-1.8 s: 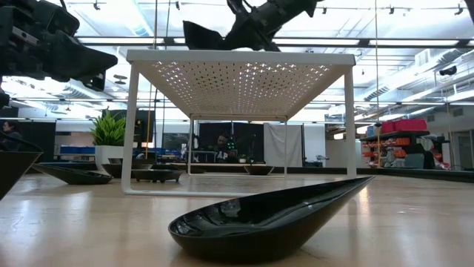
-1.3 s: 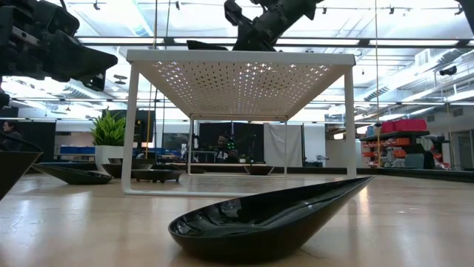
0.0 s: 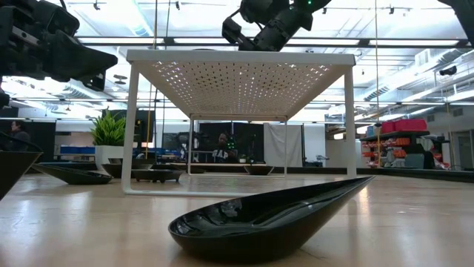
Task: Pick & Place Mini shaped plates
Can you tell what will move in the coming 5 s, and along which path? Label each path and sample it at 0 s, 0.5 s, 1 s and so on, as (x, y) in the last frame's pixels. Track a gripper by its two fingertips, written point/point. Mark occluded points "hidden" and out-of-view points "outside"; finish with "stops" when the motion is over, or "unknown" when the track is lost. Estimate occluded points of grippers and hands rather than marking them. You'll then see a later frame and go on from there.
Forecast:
robot's right gripper: (231, 83)/(234, 85) (230, 81)/(238, 88) (230, 52)/(237, 61) (243, 25)/(247, 37) outside outside outside outside outside outside outside

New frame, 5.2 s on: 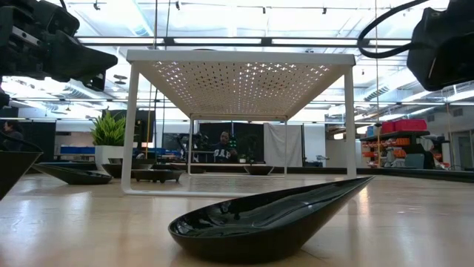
black teardrop mini plate: hidden hidden hidden hidden hidden hidden hidden (222, 7) (212, 14) (210, 35) (214, 45)
robot's right gripper: outside outside outside outside (453, 33)/(453, 34) outside outside (243, 32)/(243, 32) (232, 32)/(232, 32) (231, 58)/(231, 58) (237, 67)/(237, 67)

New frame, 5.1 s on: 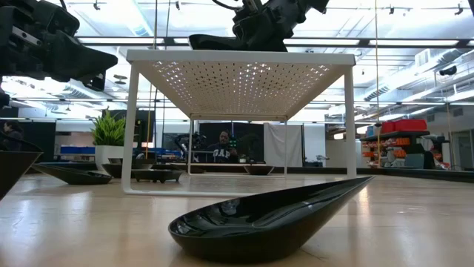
robot's right gripper: (237, 66)/(237, 66) (235, 64)/(237, 67) (230, 59)/(238, 70) (232, 19)/(238, 36) outside outside outside/(365, 15) outside (397, 82)/(409, 125) (376, 142)/(393, 181) (352, 133)/(374, 168)

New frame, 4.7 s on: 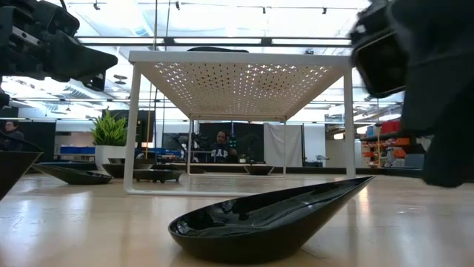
black teardrop mini plate: (265, 222) (265, 222) (265, 222) (265, 222) (262, 221) (248, 216) (234, 211) (222, 144) (210, 76) (196, 1) hidden
robot's right gripper: (391, 136)/(413, 177) (320, 137)/(341, 167) (336, 163)/(358, 194) (346, 163)/(368, 195) (353, 173)/(361, 185) (349, 164)/(351, 169) (340, 146)/(341, 148) (331, 130)/(332, 132) (309, 67)/(309, 68) outside outside

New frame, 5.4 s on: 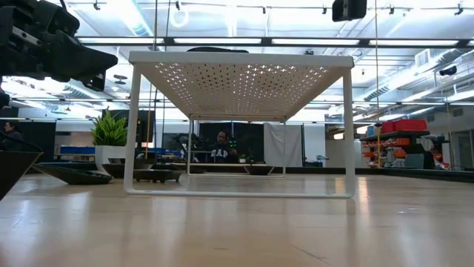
robot's right gripper: outside outside (315, 31)/(315, 31) (303, 54)/(303, 54) (302, 56)/(302, 56) (306, 59)/(306, 59) (303, 66)/(303, 66) (301, 65)/(302, 68) (300, 57)/(304, 71) (307, 49)/(311, 63) (316, 23)/(315, 33)

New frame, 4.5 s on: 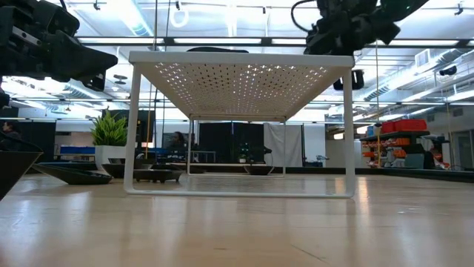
robot's right gripper: (307, 49)/(311, 63) (316, 23)/(315, 33) (352, 3)/(352, 3) outside outside outside outside outside outside outside outside

